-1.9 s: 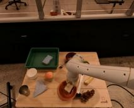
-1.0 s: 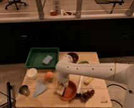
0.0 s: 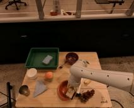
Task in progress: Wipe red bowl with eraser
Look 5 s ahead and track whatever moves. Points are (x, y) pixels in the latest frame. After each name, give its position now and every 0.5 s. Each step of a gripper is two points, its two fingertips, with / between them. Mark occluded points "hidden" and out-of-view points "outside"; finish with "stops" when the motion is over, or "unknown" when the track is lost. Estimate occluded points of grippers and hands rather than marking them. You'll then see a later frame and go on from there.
beige block eraser: (71, 93) (68, 90) (65, 86) (62, 90) (65, 94) (68, 94) (70, 92) (69, 89) stops
robot's right gripper: (72, 90)/(71, 90) (72, 86)/(71, 85) (66, 83)/(66, 83) (63, 87)/(62, 87) (65, 92)/(65, 92) (71, 92)/(70, 92) (71, 89)/(70, 88) (69, 86)/(69, 85) (68, 85)/(67, 85) stops

